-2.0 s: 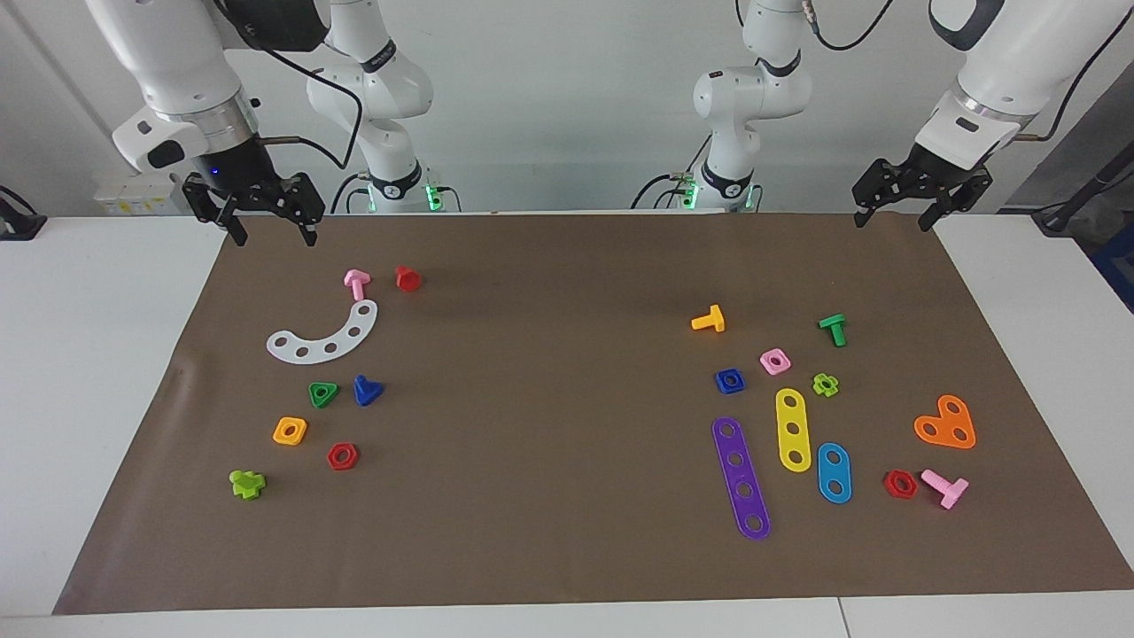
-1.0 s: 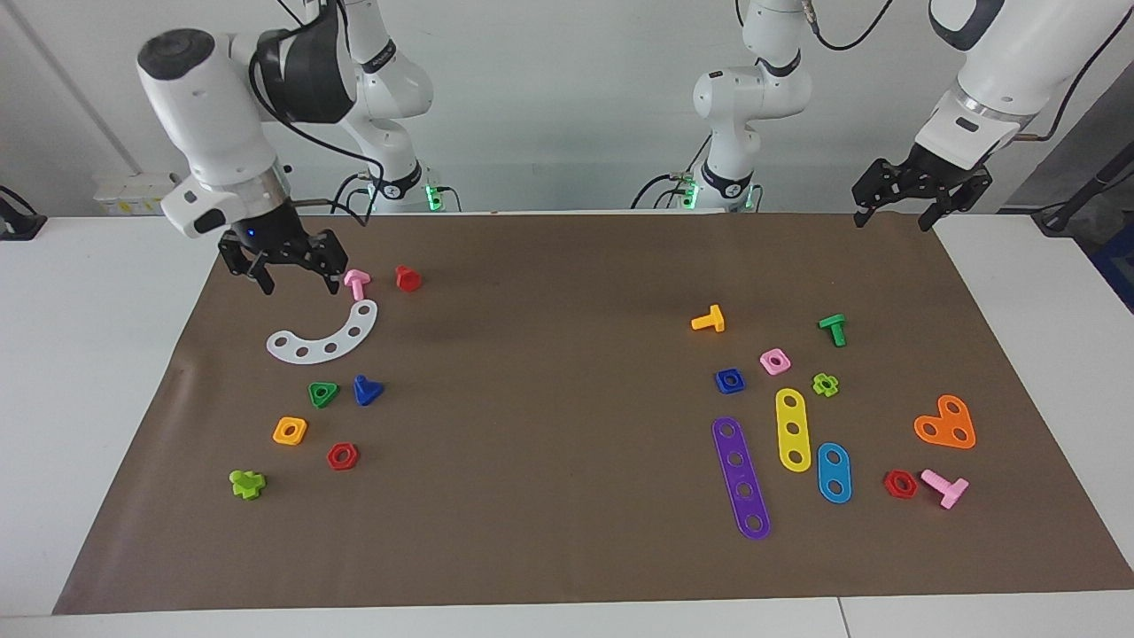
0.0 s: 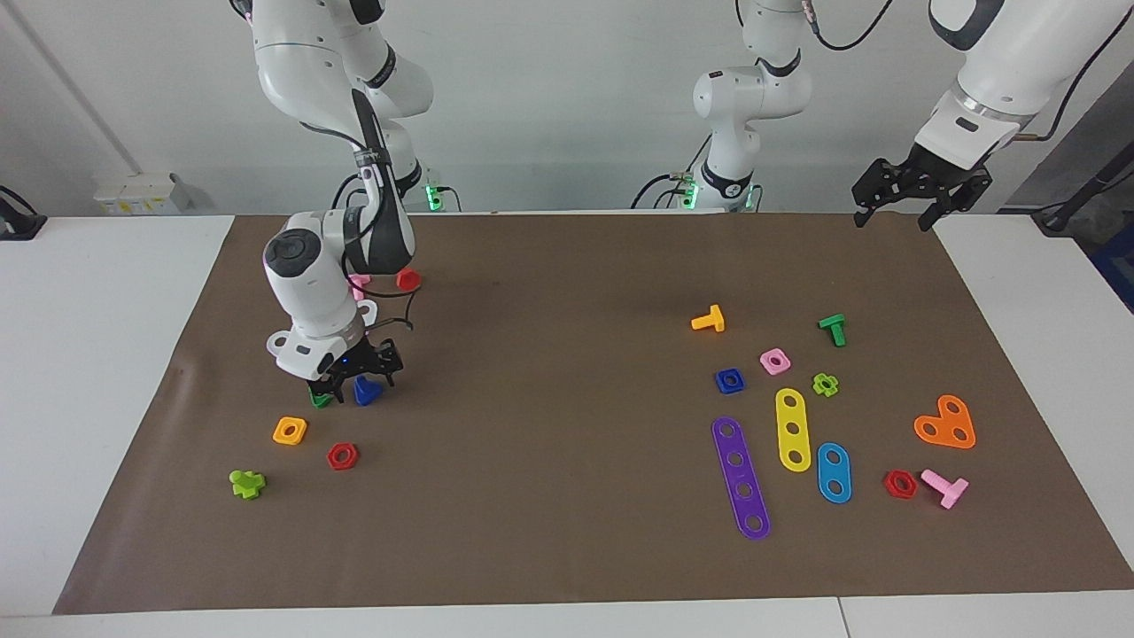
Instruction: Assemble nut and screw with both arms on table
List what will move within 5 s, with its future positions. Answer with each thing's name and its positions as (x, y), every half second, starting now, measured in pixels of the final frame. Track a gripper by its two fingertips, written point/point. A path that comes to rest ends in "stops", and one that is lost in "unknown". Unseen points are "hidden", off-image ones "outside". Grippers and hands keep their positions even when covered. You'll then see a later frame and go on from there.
left gripper: (338, 401)/(392, 385) (349, 404)/(383, 392) (349, 399)/(379, 390) (348, 399)/(378, 390) (349, 399)/(374, 390) (351, 399)/(372, 390) (355, 394)/(372, 382) stops

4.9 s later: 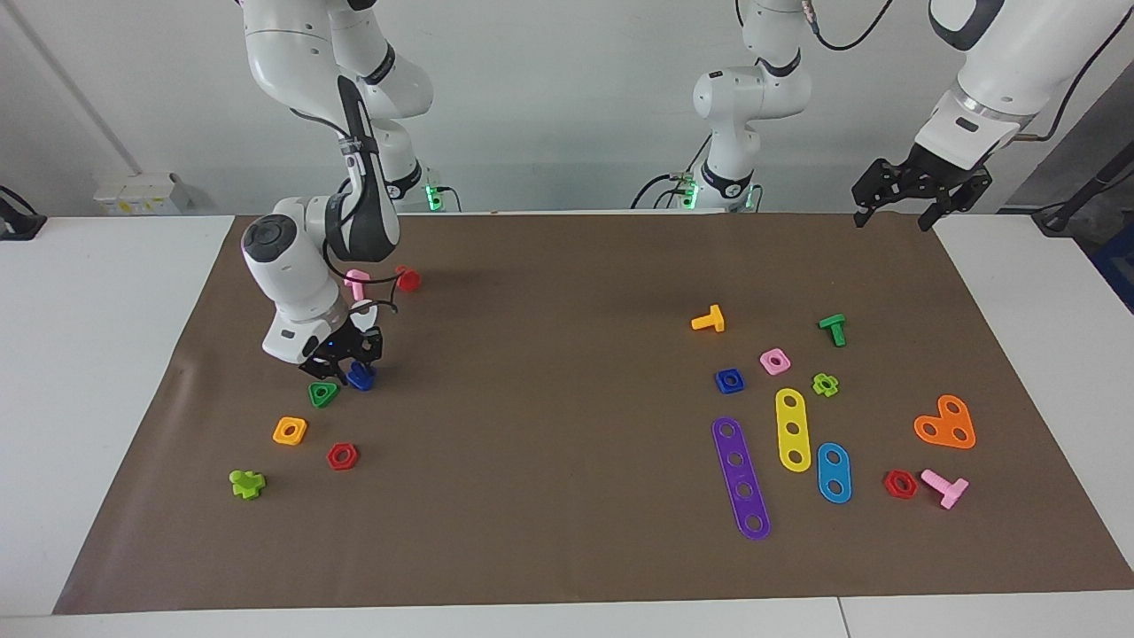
blue toy screw: (360, 376) (360, 376) (374, 374) (467, 365) (565, 380) (588, 385) stops
left gripper: (344, 381)/(372, 374) (347, 381)/(370, 374) (366, 379)/(383, 372) (456, 367)/(476, 360) (556, 380)/(575, 374) (581, 384)/(597, 379) (500, 374)/(553, 379) (368, 344)/(433, 350) (249, 233)/(321, 237) (260, 237)/(329, 239) (248, 234)/(318, 236)

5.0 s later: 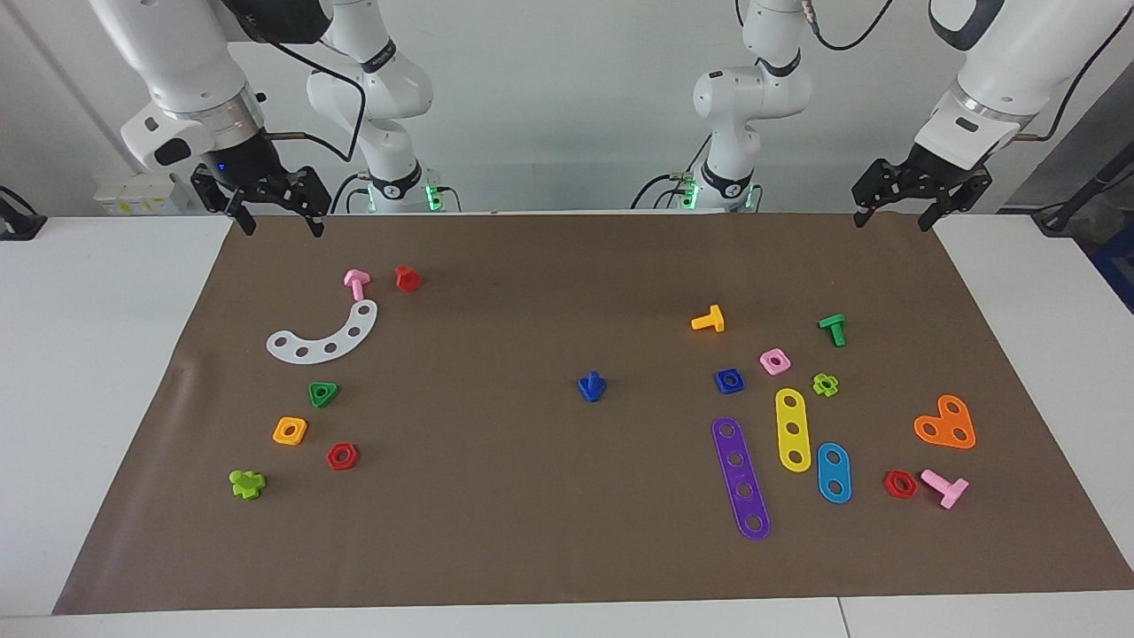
right gripper: (859, 225)/(923, 229) (859, 225)/(923, 229) (859, 225)/(923, 229) (848, 238)/(912, 240) (796, 283)/(857, 285) (754, 326)/(810, 326) (729, 354)/(782, 355) (721, 377)/(772, 376) (720, 388)/(771, 387) stops

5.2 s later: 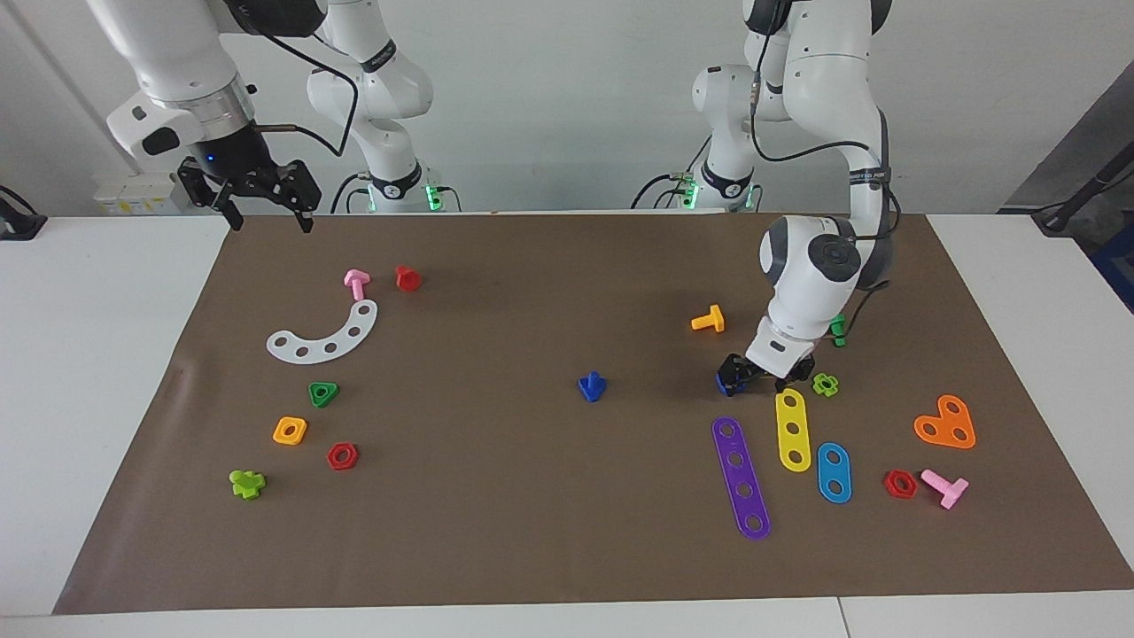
blue square nut: (728, 381) (730, 381) (732, 381) (733, 381) (737, 381) (739, 385) (716, 400) (660, 391) (605, 375) (600, 377) (595, 376)
right gripper: (728, 393)/(780, 390) (725, 393)/(775, 392) (721, 393)/(770, 392) (719, 393)/(762, 390) (722, 390)/(754, 387) (726, 393)/(755, 390) (704, 409)/(734, 407) (647, 400)/(678, 400) (591, 384)/(619, 387) (586, 384)/(614, 386) (581, 381)/(610, 383)

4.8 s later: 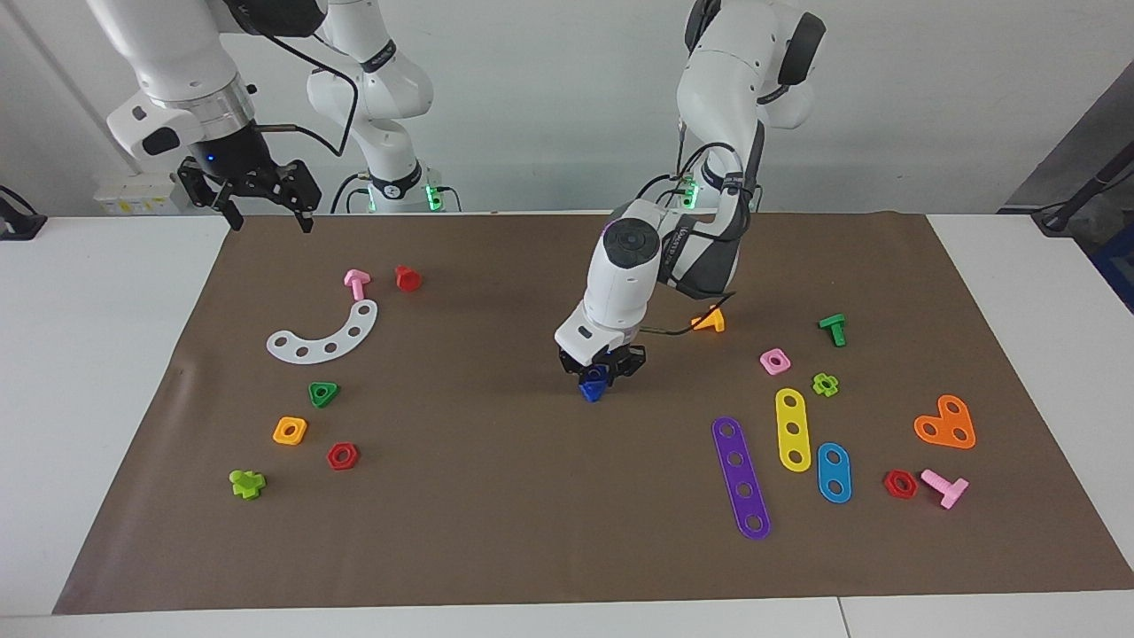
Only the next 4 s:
right gripper: (581, 381)/(610, 383) (581, 381)/(610, 383) (579, 378)/(624, 379) (618, 360)/(674, 362) (715, 319)/(774, 323) (791, 277)/(853, 282) (838, 244)/(904, 248) (859, 230)/(926, 234) (863, 229)/(928, 232)

